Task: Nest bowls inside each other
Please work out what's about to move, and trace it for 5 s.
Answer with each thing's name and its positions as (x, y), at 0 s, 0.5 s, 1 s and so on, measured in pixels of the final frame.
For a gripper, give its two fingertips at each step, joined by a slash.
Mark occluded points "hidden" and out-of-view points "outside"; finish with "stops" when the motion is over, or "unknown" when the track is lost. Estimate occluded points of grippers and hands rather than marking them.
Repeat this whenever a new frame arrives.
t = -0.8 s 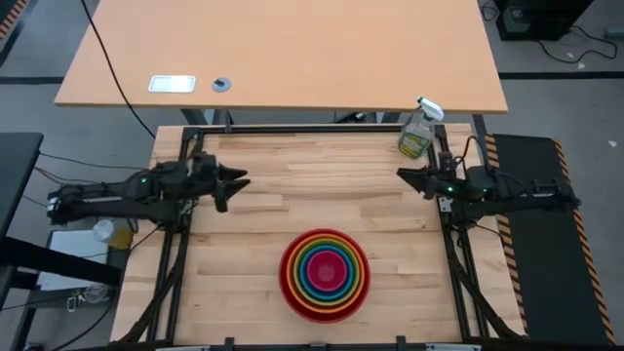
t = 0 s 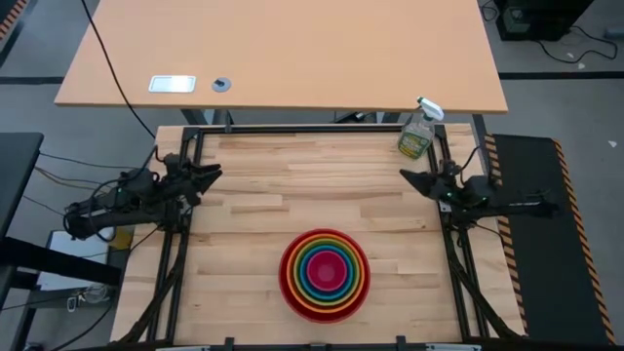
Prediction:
robot's left gripper: (221, 166)/(222, 172) (221, 166)/(221, 171) (237, 174)/(236, 178) (243, 182)/(244, 185) (247, 186)/(249, 194) stops
robot's right gripper: (402, 171)/(401, 170) (398, 171)/(397, 171) (397, 173)/(396, 173) (393, 179)/(393, 177) (390, 183)/(394, 174) stops

